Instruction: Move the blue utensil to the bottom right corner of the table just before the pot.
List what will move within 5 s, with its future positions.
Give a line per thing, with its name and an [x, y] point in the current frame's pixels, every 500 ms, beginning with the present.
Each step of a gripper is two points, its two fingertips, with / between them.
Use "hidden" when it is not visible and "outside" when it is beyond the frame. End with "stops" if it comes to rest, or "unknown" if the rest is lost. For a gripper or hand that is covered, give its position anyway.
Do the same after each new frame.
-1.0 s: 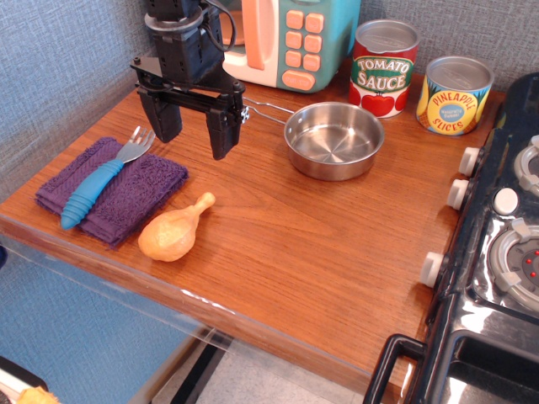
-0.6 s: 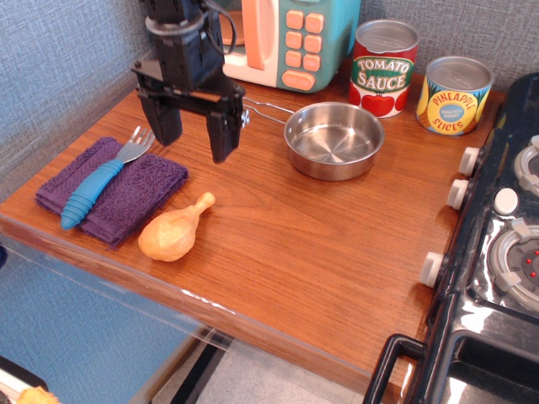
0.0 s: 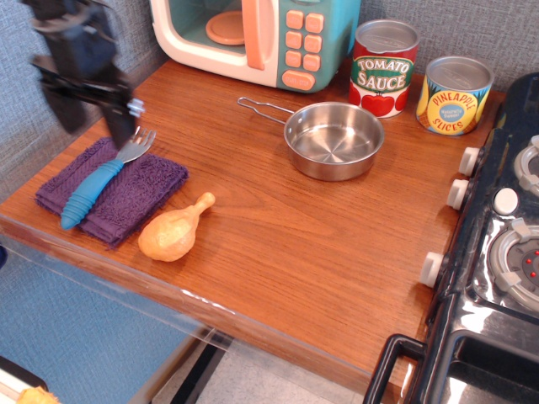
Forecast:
blue-handled fork: [104, 178] [104, 178] [104, 178] [104, 177] [103, 176] [125, 158] [184, 194] [247, 215] [310, 236] [305, 250] [301, 265]
black robot gripper: [72, 131]/[122, 148] [50, 157]/[96, 173] [62, 170]/[108, 187] [67, 178]/[109, 195] [82, 185]/[107, 197] [104, 167]/[132, 179] [163, 198]/[192, 210] [225, 223]/[256, 234] [288, 247]/[321, 258] [270, 244]/[317, 261] [252, 241]/[313, 264]

